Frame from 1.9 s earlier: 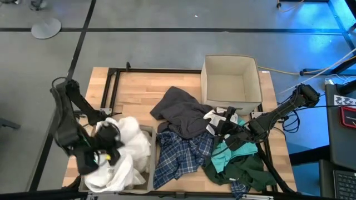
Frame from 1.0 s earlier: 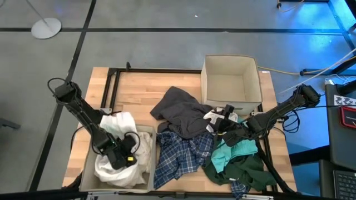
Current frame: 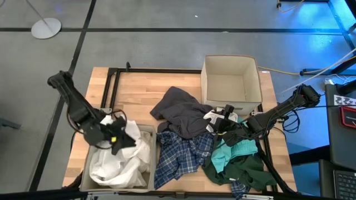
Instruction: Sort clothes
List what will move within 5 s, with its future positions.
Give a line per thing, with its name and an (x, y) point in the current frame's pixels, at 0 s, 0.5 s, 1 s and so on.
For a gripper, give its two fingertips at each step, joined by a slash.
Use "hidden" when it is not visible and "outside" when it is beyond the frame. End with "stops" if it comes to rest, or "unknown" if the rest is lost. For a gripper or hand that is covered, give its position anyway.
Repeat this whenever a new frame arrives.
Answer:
robot's left gripper: (136, 141)/(137, 145) (122, 112)/(125, 115) (126, 119)/(128, 122) (127, 122)/(129, 126) (129, 124)/(129, 124) (138, 140)/(138, 140) (133, 162)/(133, 162) (135, 158)/(135, 158) (136, 156)/(139, 160) (139, 152)/(140, 157) (148, 129)/(149, 135)

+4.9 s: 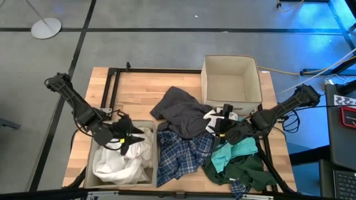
robot's left gripper: (145, 133)/(145, 139) (165, 119)/(167, 126) (188, 122)/(189, 129) (207, 125)/(207, 132) (214, 127)/(213, 133) (215, 134)/(213, 139) (215, 130)/(213, 136) (215, 125)/(213, 130) (217, 118)/(216, 124) (221, 118)/(220, 124) (217, 115)/(217, 120)
robot's right gripper: (208, 126)/(211, 115) (218, 139)/(218, 127) (227, 141)/(229, 130) (227, 138)/(230, 128) stops

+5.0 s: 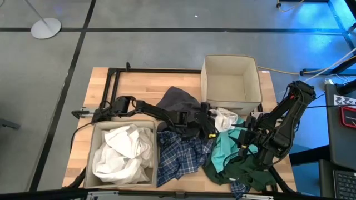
small white garment: (223, 119) (223, 119) (217, 116) (191, 109) (155, 109) (132, 122) (127, 129) (130, 141) (132, 145) stops
robot's left gripper: (217, 115)/(217, 120) (219, 120)/(219, 120) (215, 115)/(215, 115) (194, 95)/(194, 96) (152, 97)/(152, 97) (125, 106)/(125, 106) (116, 114)/(116, 114) (127, 133)/(127, 133) (133, 136)/(135, 139) (126, 135)/(129, 139) (139, 118)/(140, 124)
robot's right gripper: (229, 137)/(232, 126) (229, 137)/(232, 126) (227, 134)/(230, 123) (226, 130)/(231, 119) (226, 130)/(231, 119) (225, 127)/(230, 117) stops

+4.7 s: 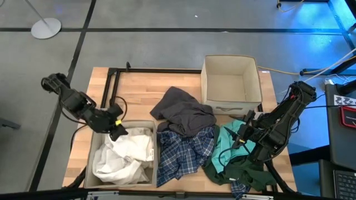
turquoise garment: (232, 144) (232, 144) (232, 144) (232, 143) (232, 141) (233, 138) (233, 137) (236, 122) (241, 92) (243, 70) (235, 79)
robot's left gripper: (126, 129)/(129, 133) (150, 122)/(151, 130) (168, 137)/(168, 145) (173, 142)/(174, 149) (173, 141)/(174, 149) stops
robot's right gripper: (224, 127)/(229, 117) (224, 128)/(229, 118) (228, 147)/(229, 136) (228, 156)/(229, 146) (221, 148)/(224, 139) (221, 144)/(221, 143) (226, 141)/(227, 140) (226, 118)/(227, 116) (243, 69)/(244, 68) (257, 50)/(259, 49) (244, 58)/(246, 57)

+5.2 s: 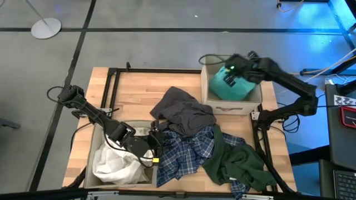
robot's right gripper: (235, 67)/(236, 66) (227, 77)/(230, 74) (227, 76)/(234, 68) (214, 111)/(216, 101) (218, 144)/(217, 133) (231, 164)/(231, 154) (232, 174)/(232, 163) (231, 178)/(229, 168) (224, 172)/(223, 162) (224, 171)/(223, 162) (223, 168)/(223, 167)

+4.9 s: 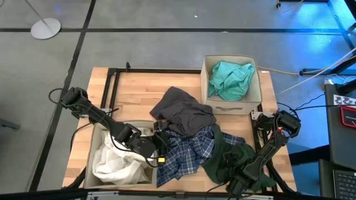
dark green garment: (236, 163) (234, 162) (229, 158) (226, 146) (226, 132) (229, 111) (232, 89) (235, 68) (229, 78) (226, 91) (225, 94)
blue plaid shirt: (194, 154) (194, 154) (193, 153) (192, 152) (191, 150) (193, 148) (194, 145) stops
robot's right gripper: (223, 168)/(223, 167) (222, 166)/(222, 165) (218, 156)/(218, 156) (220, 138)/(220, 137) (222, 117)/(223, 116) (230, 83)/(230, 82) (257, 37)/(257, 36) (260, 7)/(261, 6) (242, 26)/(242, 25) (234, 55)/(234, 55) (227, 71)/(228, 70)

